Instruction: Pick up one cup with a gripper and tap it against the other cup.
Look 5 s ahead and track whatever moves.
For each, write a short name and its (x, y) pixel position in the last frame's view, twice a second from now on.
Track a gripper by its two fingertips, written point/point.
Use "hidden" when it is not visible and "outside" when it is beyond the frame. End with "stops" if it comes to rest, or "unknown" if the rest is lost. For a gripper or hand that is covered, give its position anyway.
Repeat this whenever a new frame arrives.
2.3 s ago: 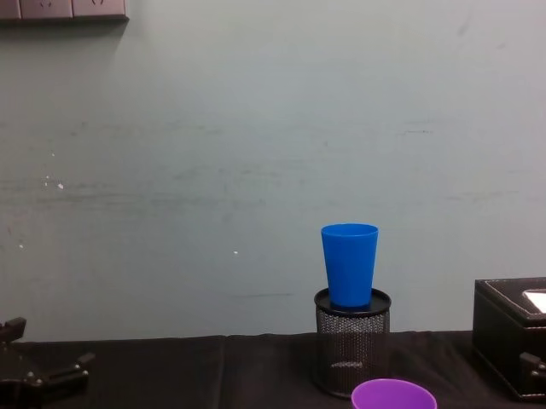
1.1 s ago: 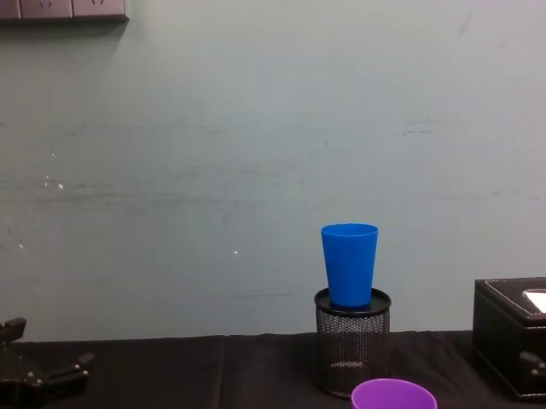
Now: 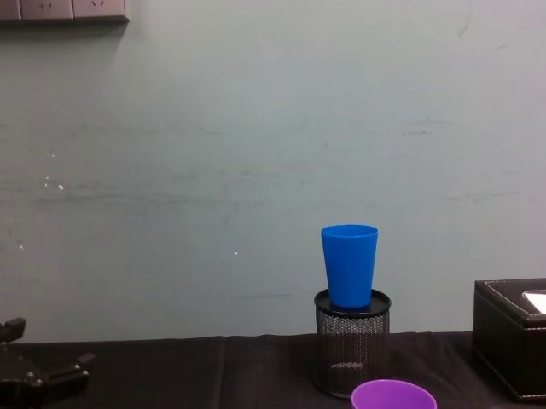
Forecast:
purple plastic cup: (393, 407) (393, 407) (393, 407) (394, 402) (396, 376) (398, 349) (394, 292) (392, 283) stops
robot's right gripper: outside outside/(433, 394) outside/(404, 384) outside/(402, 385) outside/(397, 387) (356, 326)/(397, 302) (351, 253)/(392, 234) stops

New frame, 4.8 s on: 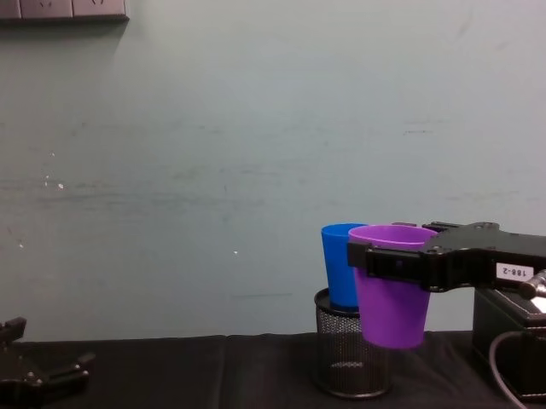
purple plastic cup: (392, 285) (392, 285) (392, 285) (392, 285) (390, 292) (380, 322) (371, 311) (365, 295) (365, 286) (363, 280) (362, 274)
robot's right gripper: (351, 253)/(392, 234) (351, 253)/(392, 234) (351, 253)/(392, 234) (351, 253)/(392, 234) (351, 253)/(392, 234) (340, 300)/(380, 280) (334, 283)/(373, 265) (332, 268)/(370, 255) (333, 261)/(370, 249) (332, 255)/(368, 243) (329, 250)/(366, 238)

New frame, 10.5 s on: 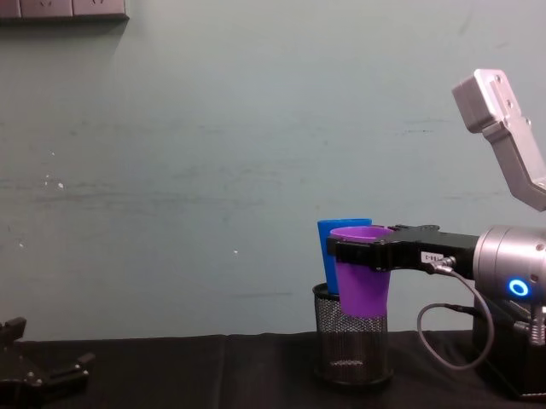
purple plastic cup: (363, 270) (363, 270) (363, 270) (363, 270) (363, 270) (356, 269) (352, 307) (370, 356) (390, 397) (399, 406) (397, 407)
robot's right gripper: (330, 246)/(367, 234) (331, 246)/(367, 234) (330, 246)/(367, 234) (331, 246)/(367, 234) (331, 246)/(367, 234) (330, 245)/(367, 233) (310, 271)/(350, 256) (334, 332)/(378, 308) (346, 388)/(394, 362) (356, 402)/(404, 377) (351, 404)/(405, 376)

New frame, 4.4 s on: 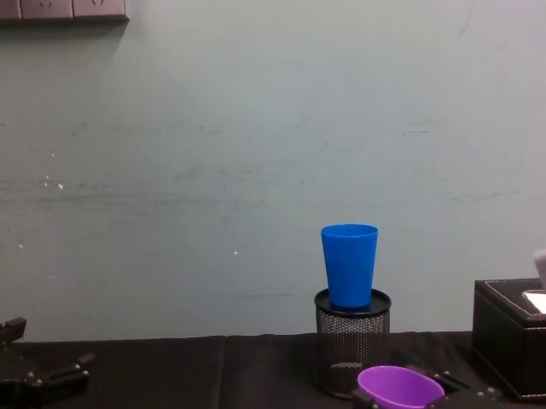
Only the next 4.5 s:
robot's right gripper: (357, 400)/(405, 376) (353, 403)/(402, 378) (349, 374)/(415, 342) (406, 315)/(478, 295) (474, 355)/outside (469, 360)/(544, 347) stops

